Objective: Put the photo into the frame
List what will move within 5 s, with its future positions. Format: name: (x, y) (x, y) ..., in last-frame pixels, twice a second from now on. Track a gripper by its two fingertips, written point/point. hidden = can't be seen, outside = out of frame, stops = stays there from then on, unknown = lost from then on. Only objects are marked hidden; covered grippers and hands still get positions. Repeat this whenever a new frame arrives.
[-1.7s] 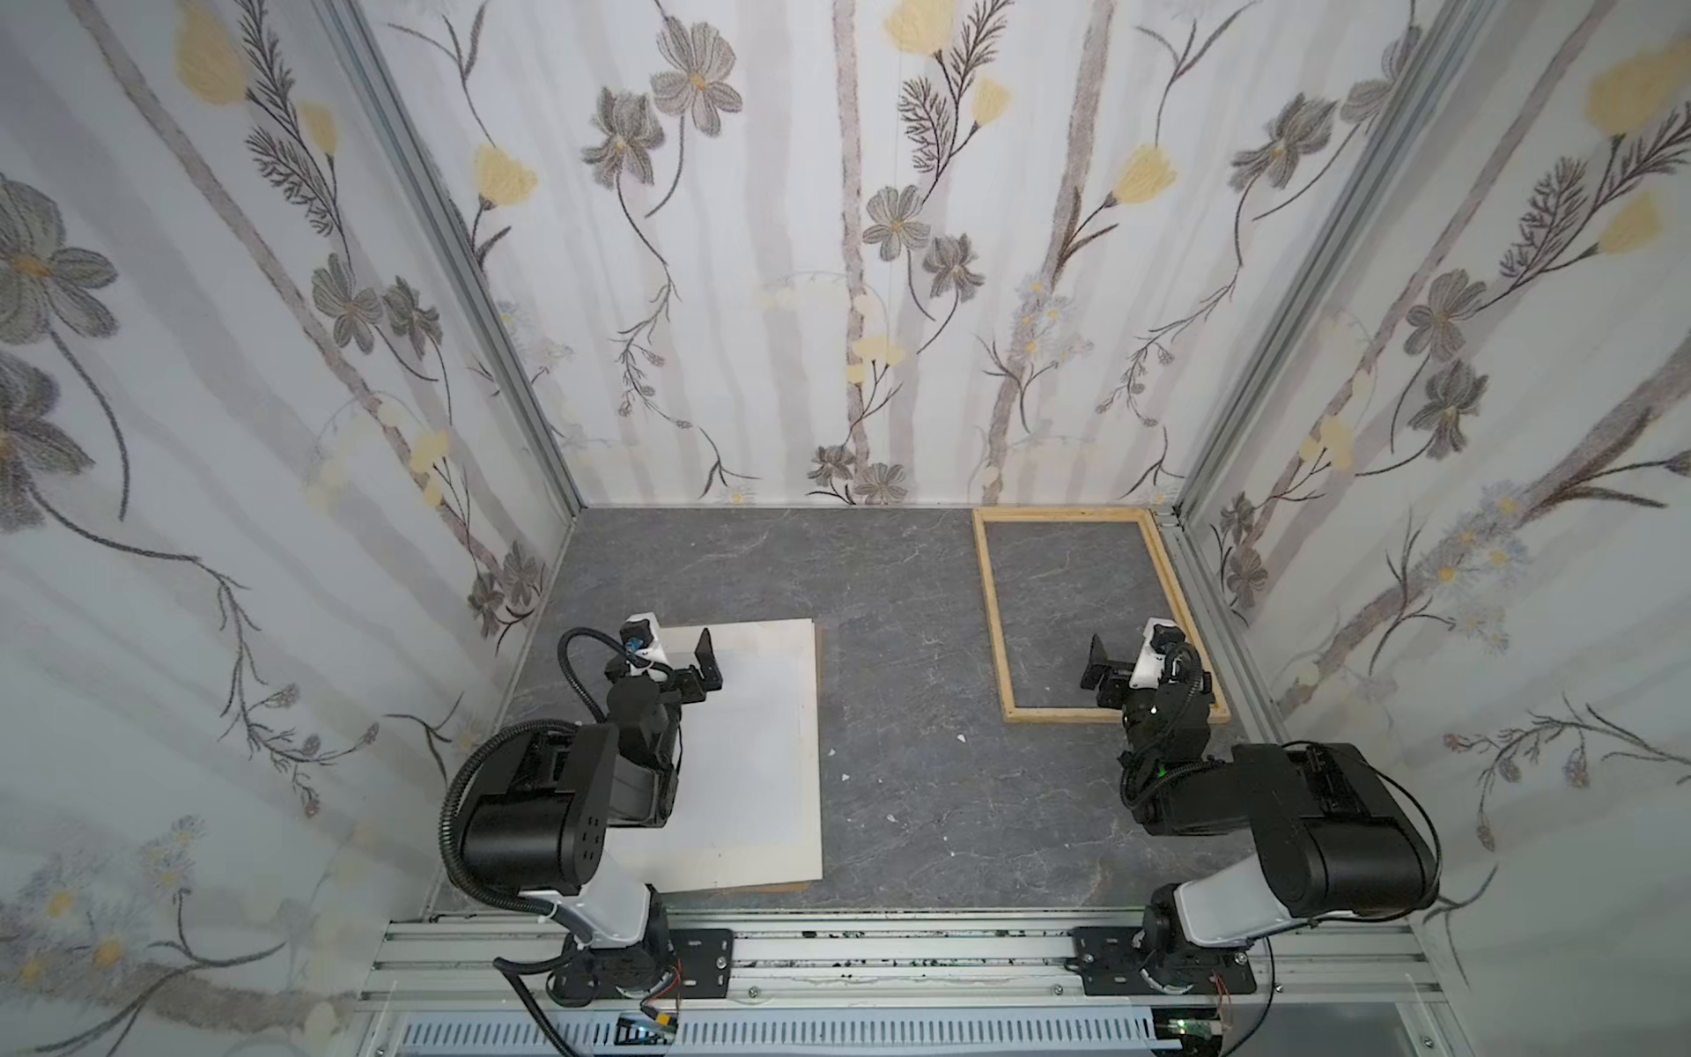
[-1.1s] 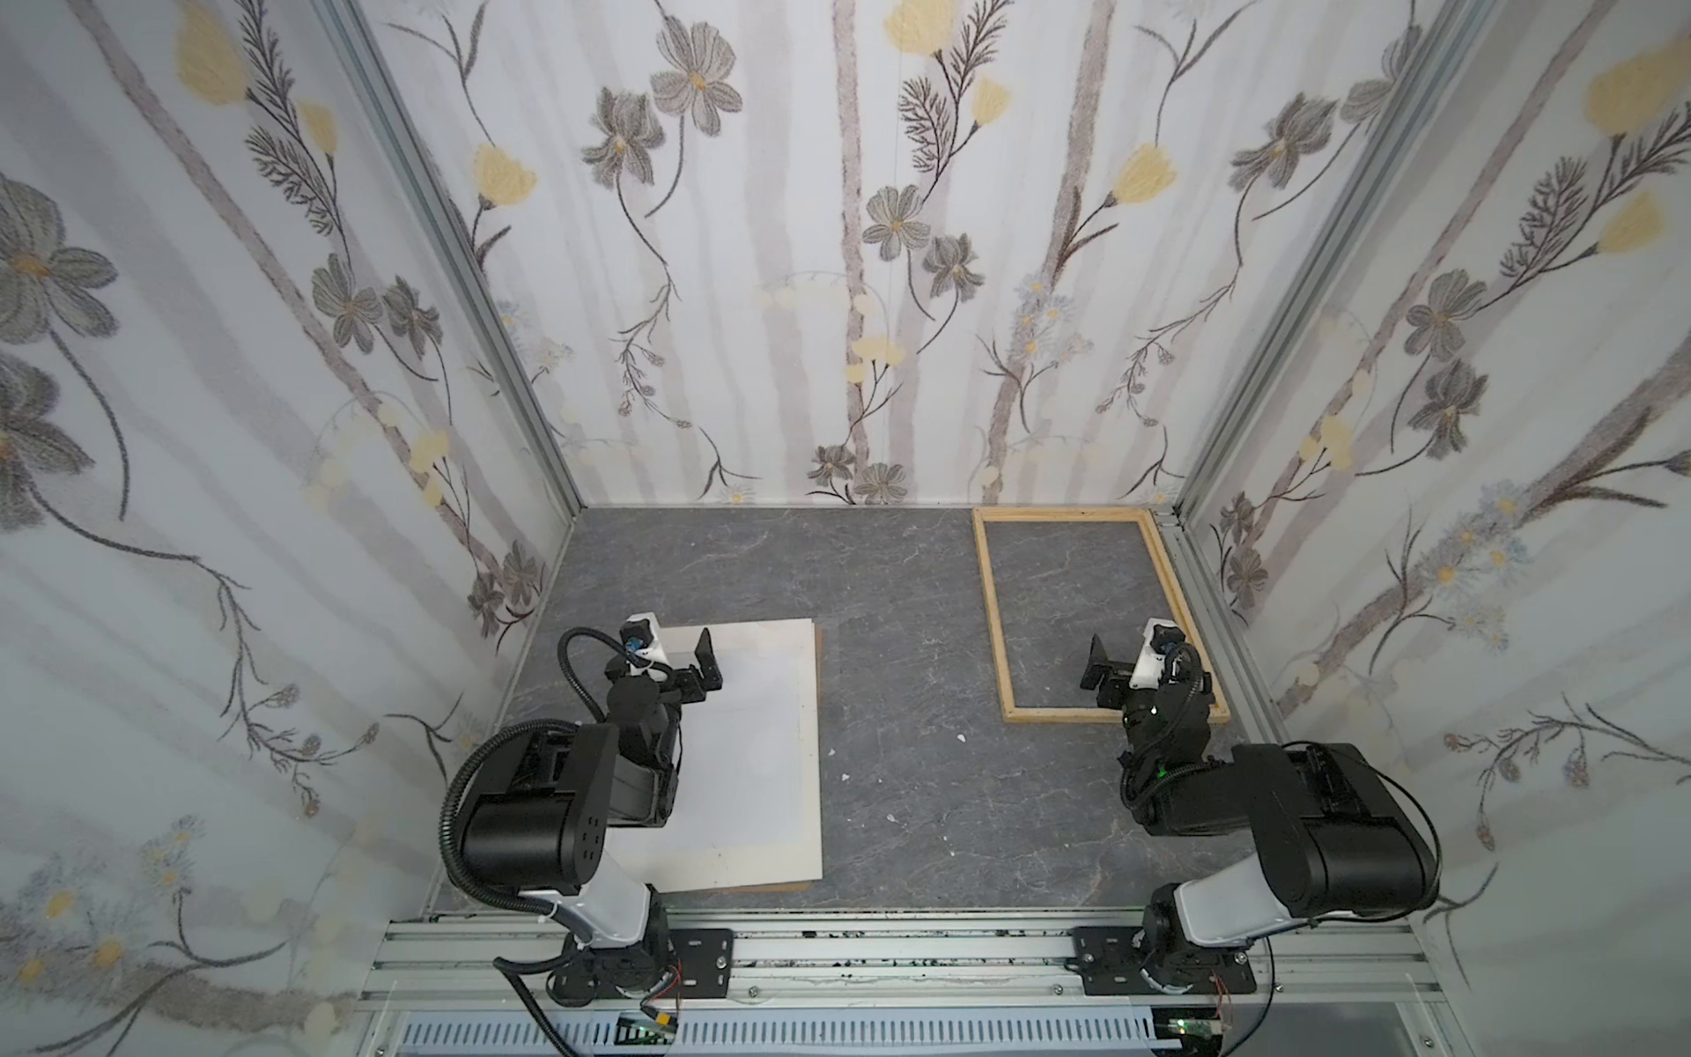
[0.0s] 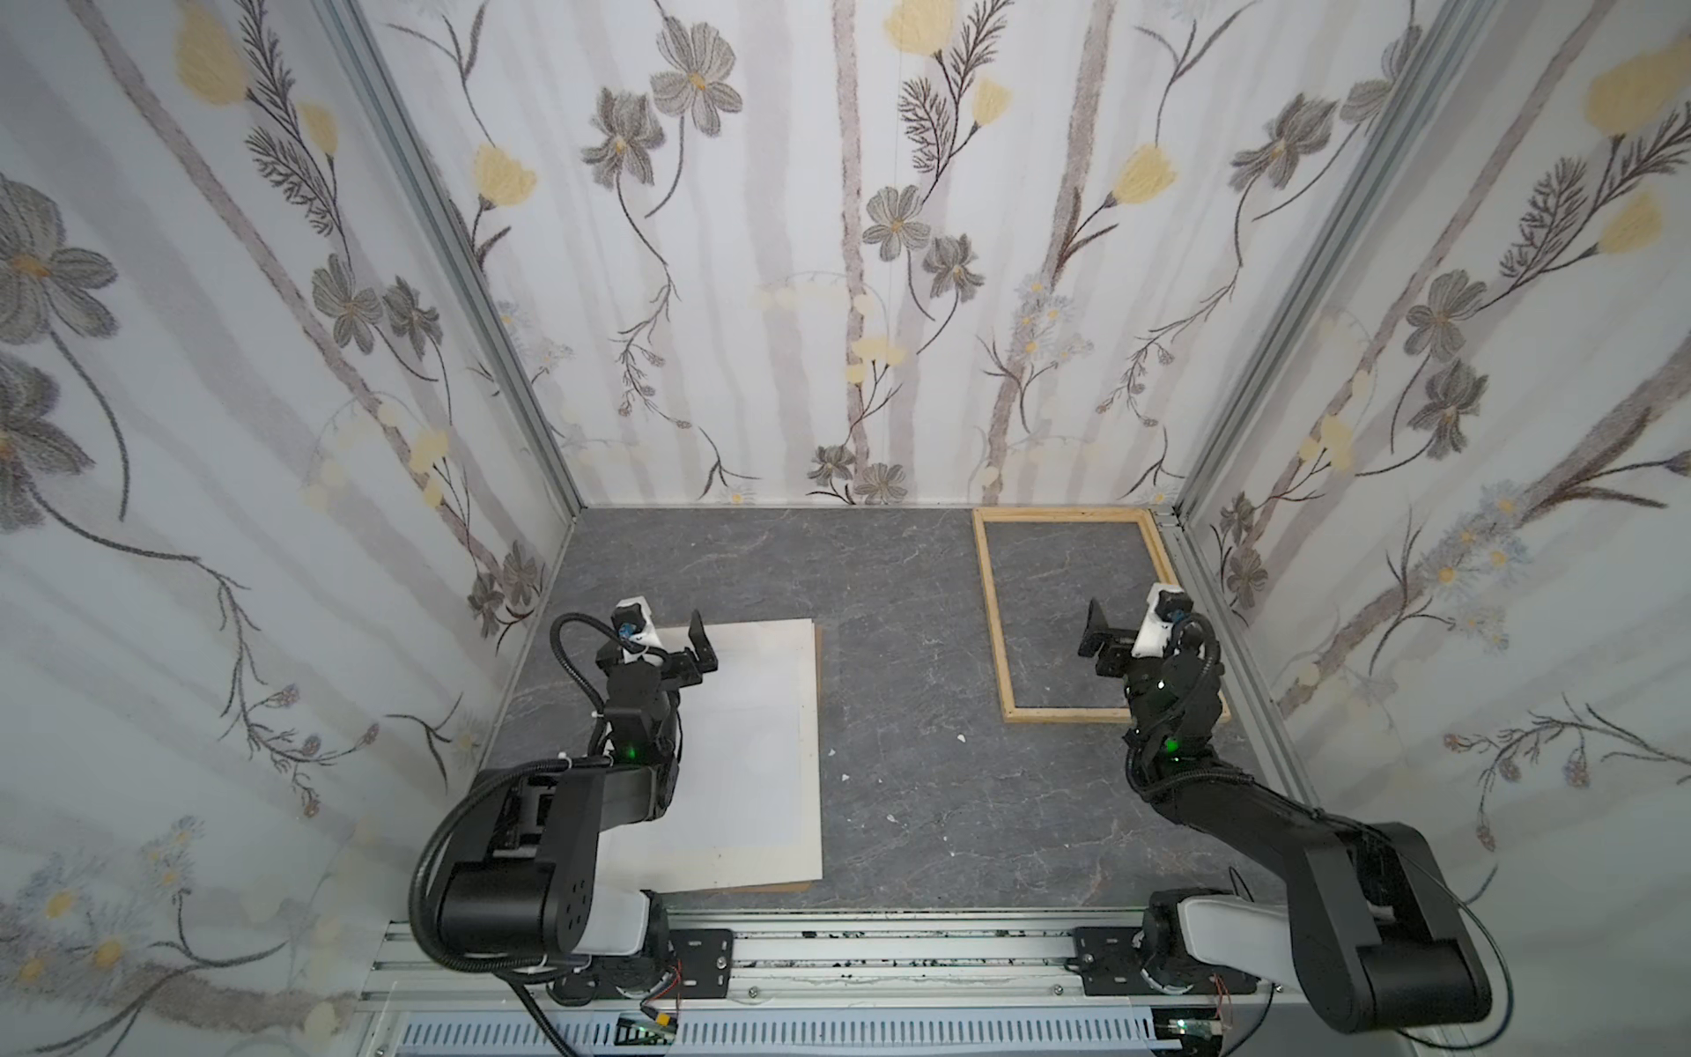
wooden picture frame: (1086, 610) (1086, 610) (1086, 610) (1086, 610) (1086, 610) (1067, 611) (1019, 620) (994, 640) (986, 654) stops
robot's left gripper: (627, 624)/(693, 613) (661, 601)/(718, 577) (672, 651)/(734, 634) (665, 672)/(730, 657) (657, 676)/(723, 659) (659, 689)/(722, 663) (659, 687)/(719, 656) (657, 680)/(714, 645) (653, 691)/(707, 653) (646, 695)/(699, 655) (631, 696)/(680, 652)
robot's right gripper: (1097, 599)/(1164, 606) (1098, 536)/(1155, 557) (1044, 596)/(1095, 606) (997, 647)/(1039, 648) (983, 657)/(1008, 656) (979, 660)/(990, 660) (930, 682)/(937, 681) (902, 695)/(907, 695) (887, 715)/(893, 716) (865, 706)/(897, 708) (815, 705)/(850, 704)

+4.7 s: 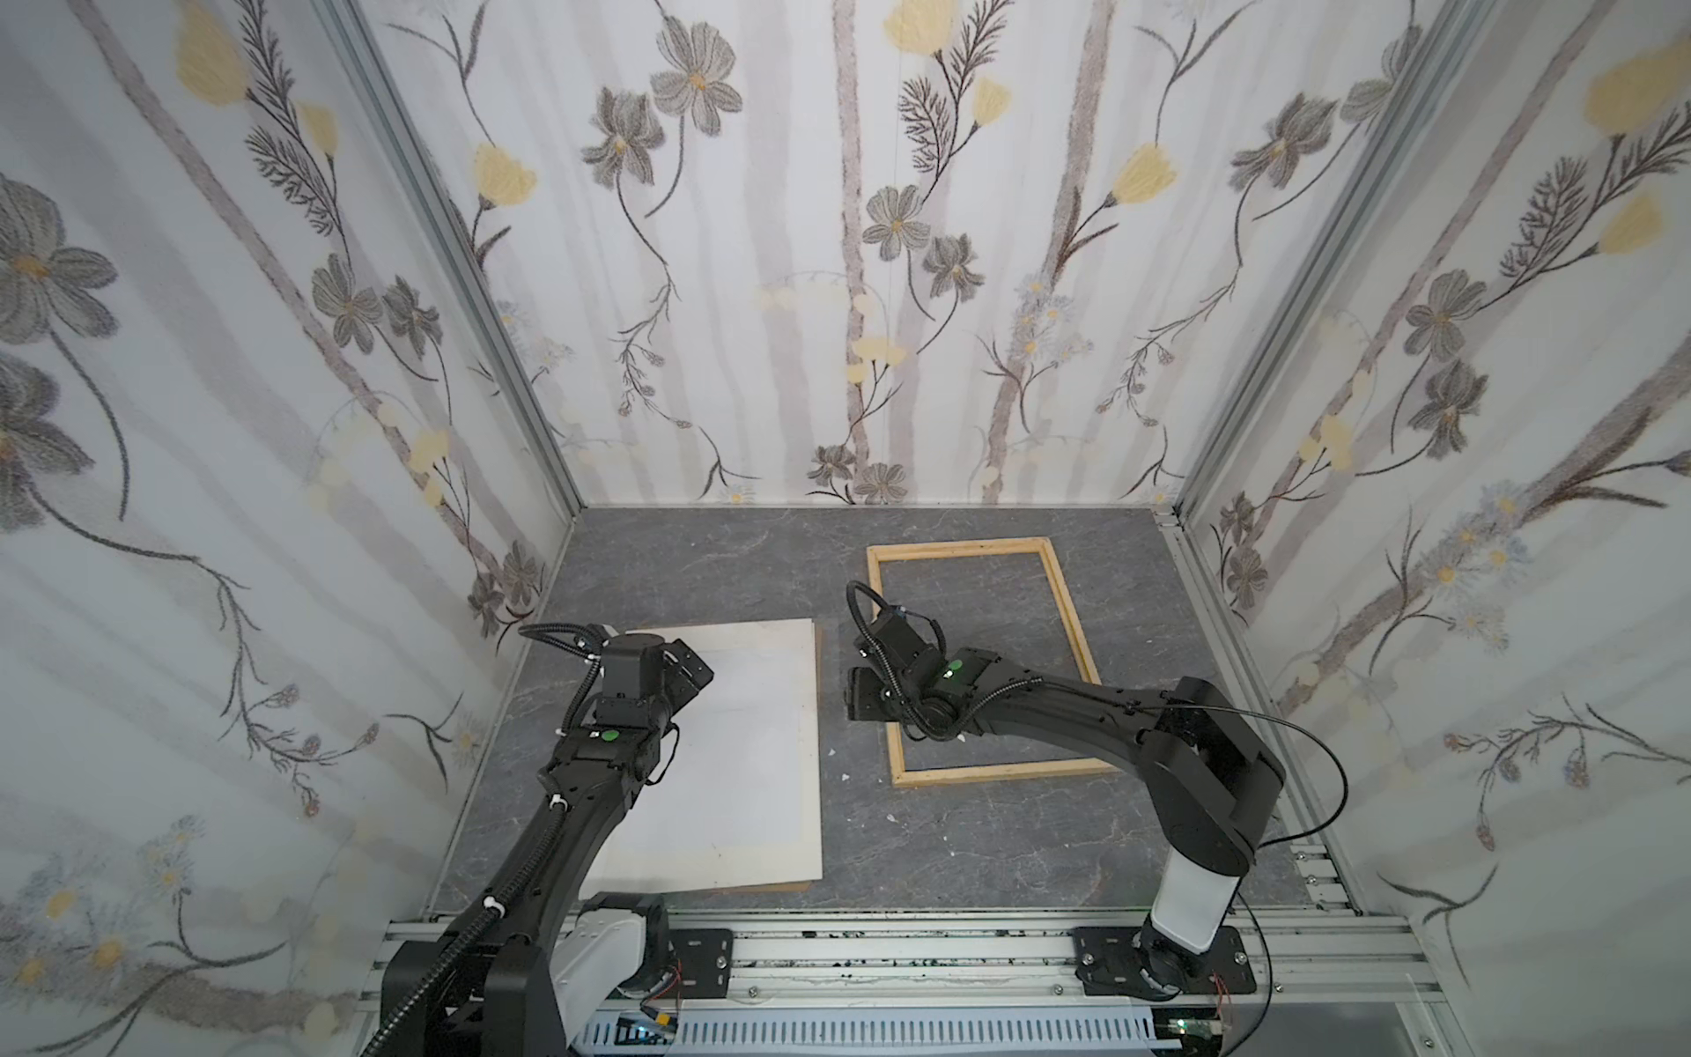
clear plastic sheet: (711, 748) (711, 748) (711, 748) (711, 748) (707, 747) (699, 749) (701, 750) (709, 736) (717, 722) (746, 690) (812, 643)
robot's left gripper: (639, 696)/(691, 654) (638, 695)/(685, 652) (638, 704)/(684, 661) (643, 709)/(688, 667) (646, 705)/(690, 664) (649, 710)/(691, 667) (655, 713)/(696, 671) (662, 718)/(700, 674) (653, 695)/(693, 652) (626, 634)/(673, 594) (667, 629)/(710, 600)
robot's right gripper: (847, 693)/(885, 694) (813, 712)/(848, 711) (810, 717)/(854, 719) (801, 711)/(839, 717) (805, 697)/(830, 709) (786, 720)/(802, 727) (776, 698)/(795, 706) (787, 724)/(787, 724) (785, 686)/(785, 686) (813, 640)/(813, 640) (886, 595)/(886, 595)

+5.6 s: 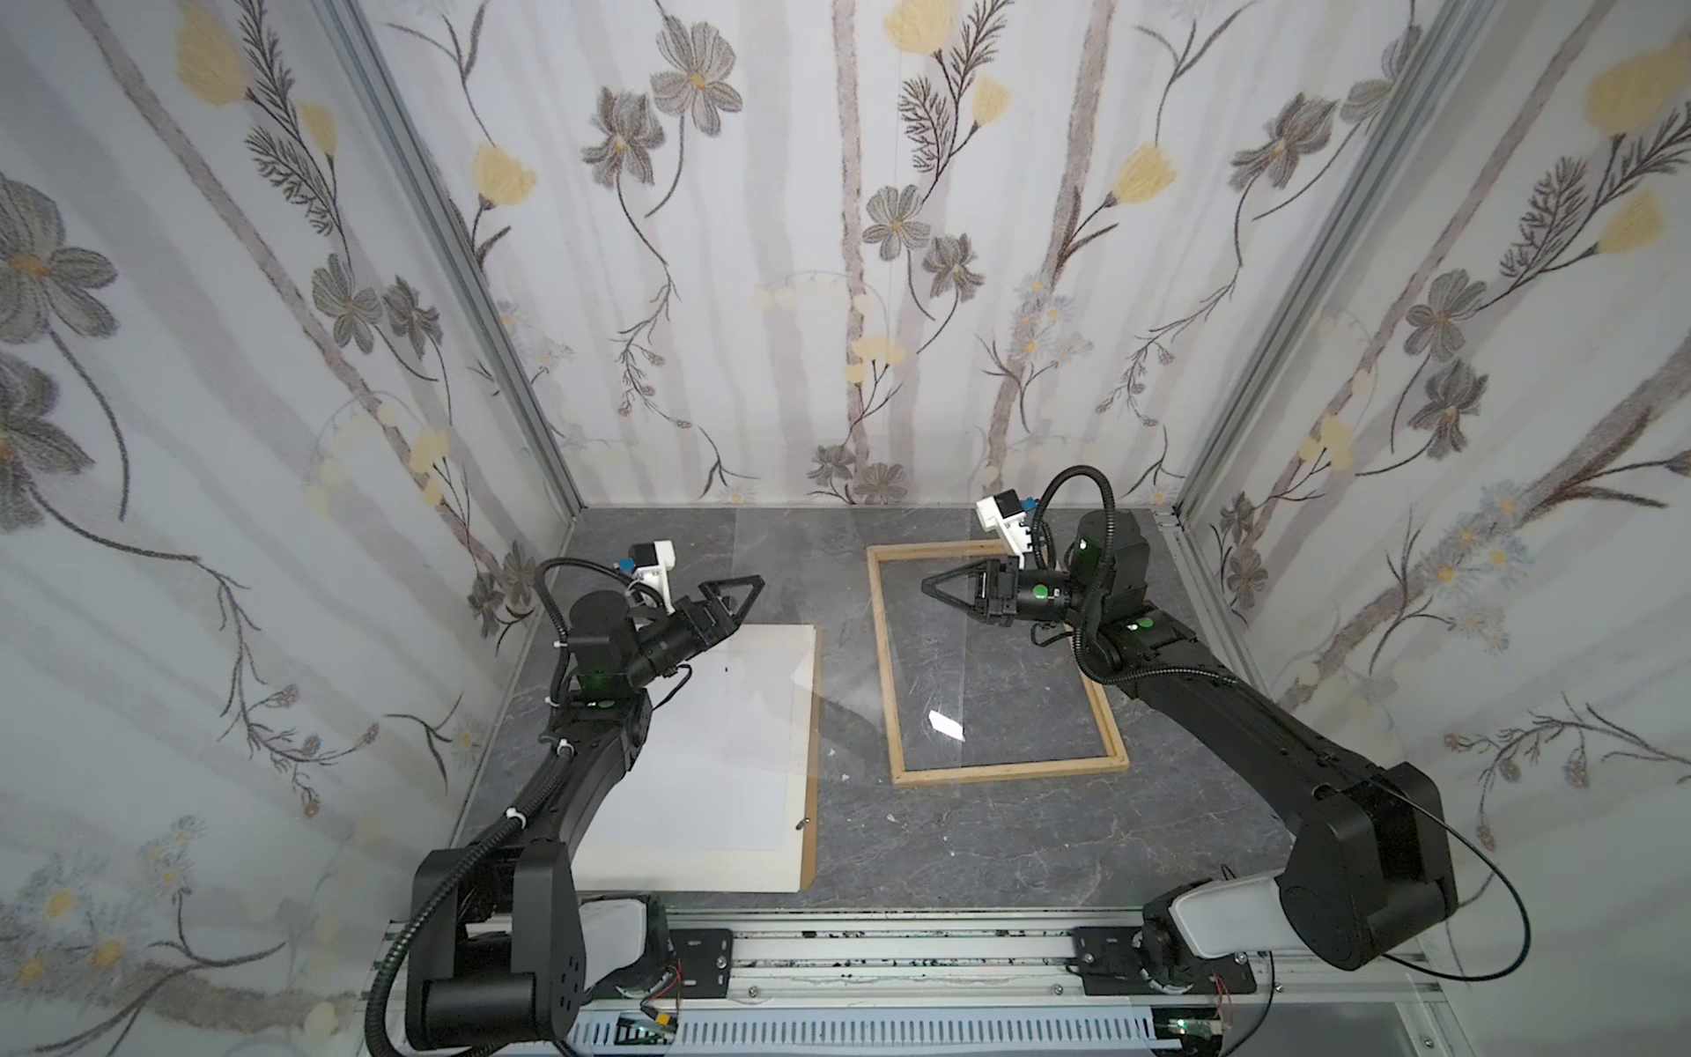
clear plastic sheet: (856, 624) (857, 629) (860, 653) (857, 679) (852, 680) (855, 668) (922, 619) (1008, 589) (1054, 581) (1054, 594) (1046, 600)
robot's left gripper: (733, 595)/(758, 581) (752, 590)/(761, 585) (754, 591)/(754, 591) (744, 592)/(744, 592) (741, 598)/(741, 597) (739, 599)/(739, 598) (738, 589)/(745, 583) (796, 614)/(822, 605) (866, 629)/(896, 625) (873, 643)/(899, 641) (874, 641)/(898, 639)
robot's right gripper: (925, 585)/(925, 585) (936, 587)/(936, 587) (931, 593)/(931, 593) (935, 631)/(940, 644) (929, 634)/(929, 637) (926, 622)/(926, 622) (972, 577)/(972, 577) (1062, 530)/(1062, 530) (1099, 529)/(1099, 529) (1091, 554)/(1091, 554) (1088, 547)/(1088, 547)

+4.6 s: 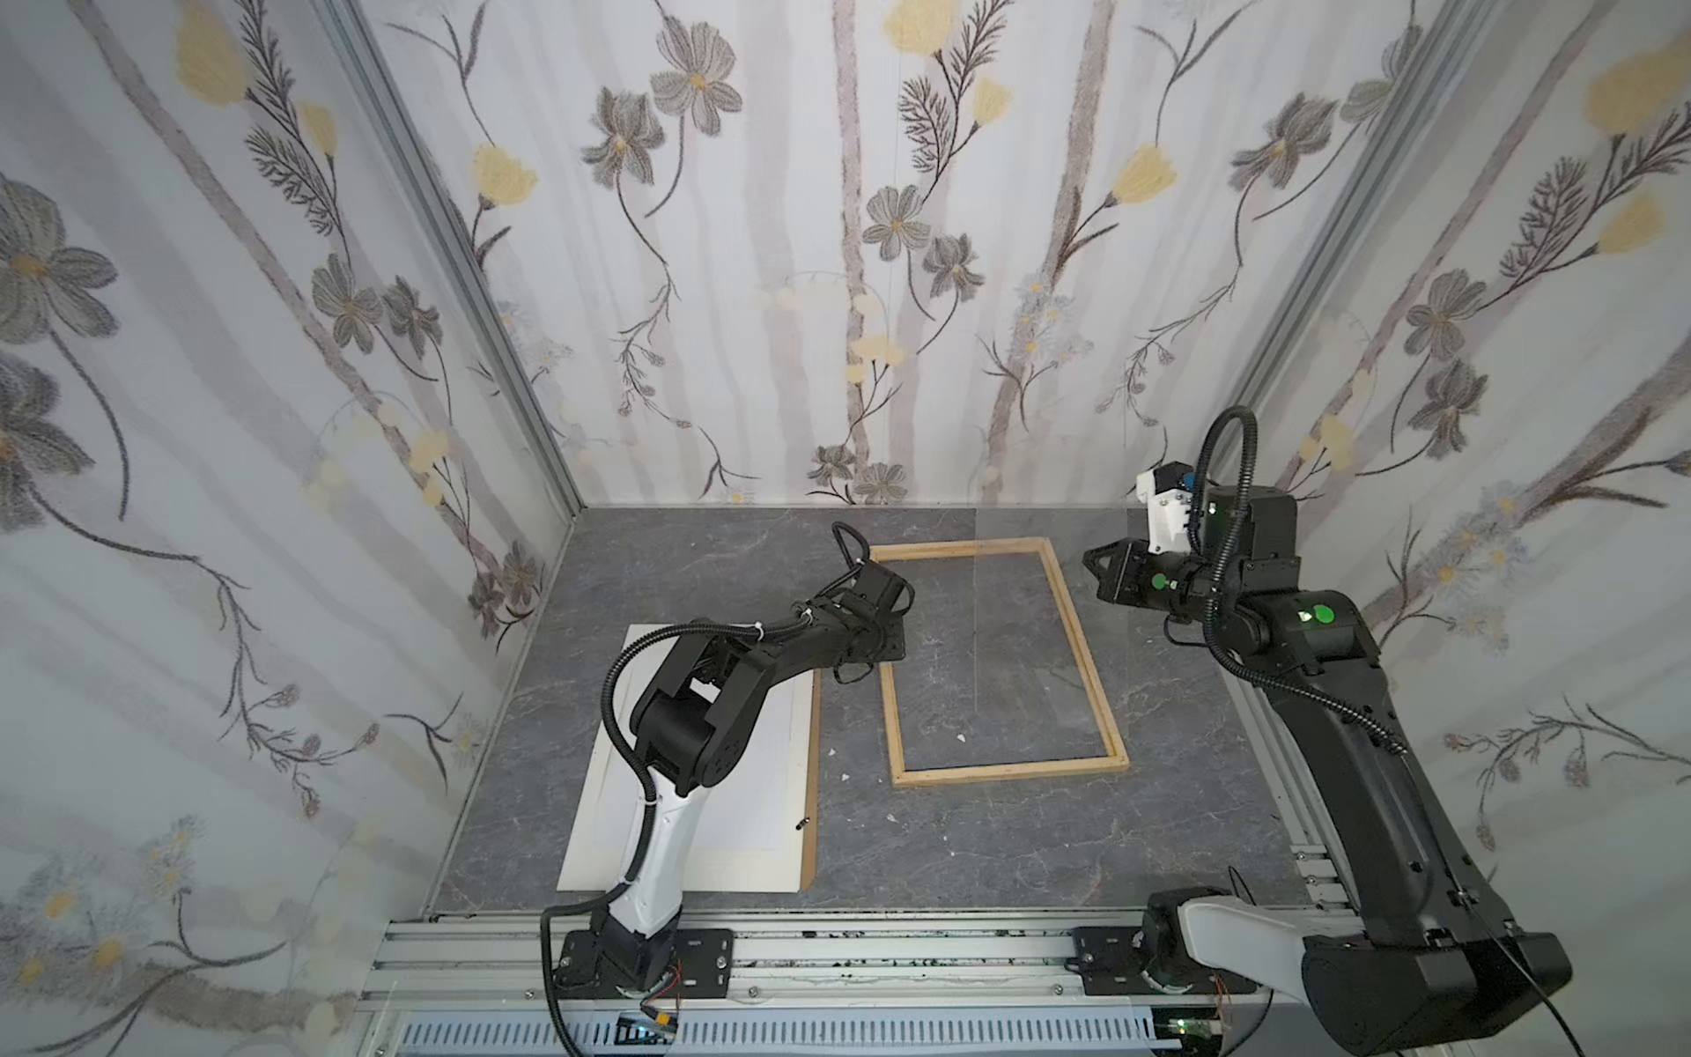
wooden picture frame: (983, 655) (979, 661) (973, 667) (950, 682) stops
clear plastic sheet: (1054, 597) (1043, 601) (1031, 606) (1008, 622) (989, 632) (963, 642) (945, 651) (937, 657) stops
robot's left gripper: (874, 641)/(899, 641) (876, 640)/(895, 639) (871, 641)/(875, 641) (847, 659)/(851, 659) (837, 669)/(842, 668) (805, 664)/(833, 657) (799, 650)/(823, 639) (806, 648)/(828, 637) stops
robot's right gripper: (1088, 553)/(1088, 553) (1088, 544)/(1088, 544) (1073, 556)/(1074, 556) (1056, 573)/(1056, 573) (1046, 584)/(1046, 584) (1024, 589)/(1024, 589) (997, 600)/(997, 600) (990, 606)/(990, 606) (992, 611)/(992, 611) stops

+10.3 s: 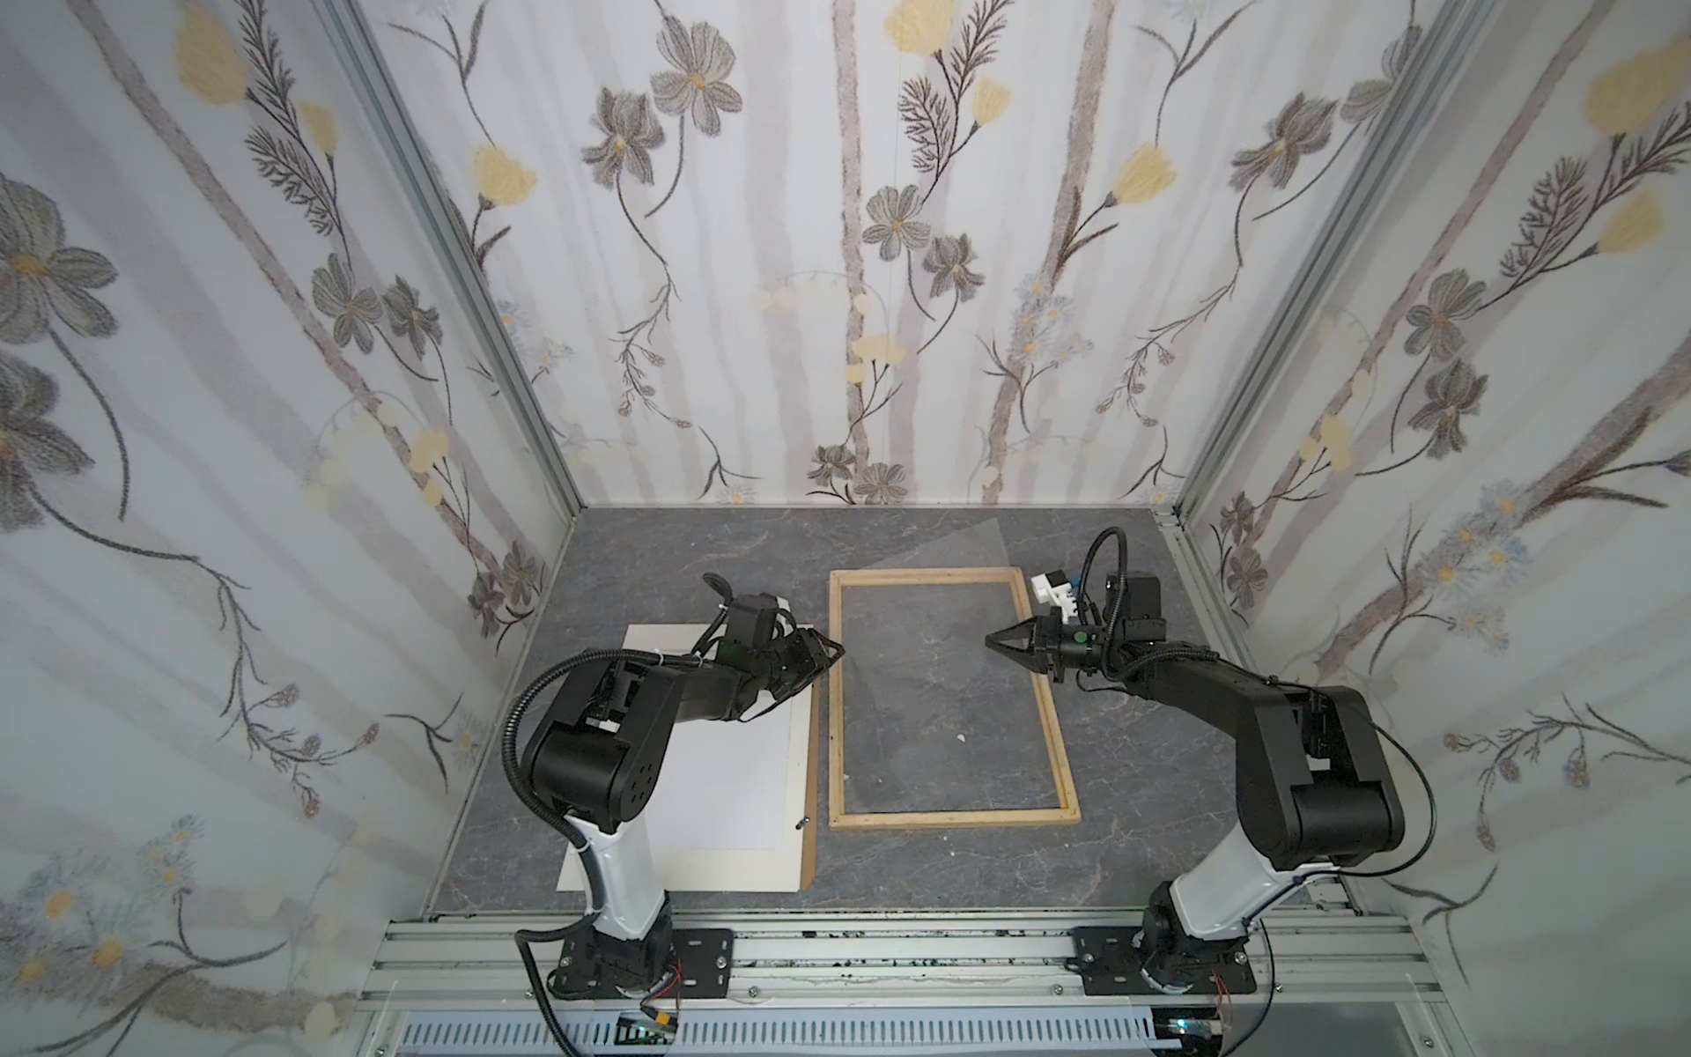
robot's right gripper: (988, 640)/(988, 640) (996, 632)/(996, 633) (996, 635)/(996, 635) (996, 637)/(996, 637) (995, 641)/(995, 641) (994, 643)/(994, 643) (994, 652)/(994, 652) (996, 663)/(996, 663) (999, 670)/(999, 670) (1001, 673)/(1004, 675) (999, 665)/(1015, 676)

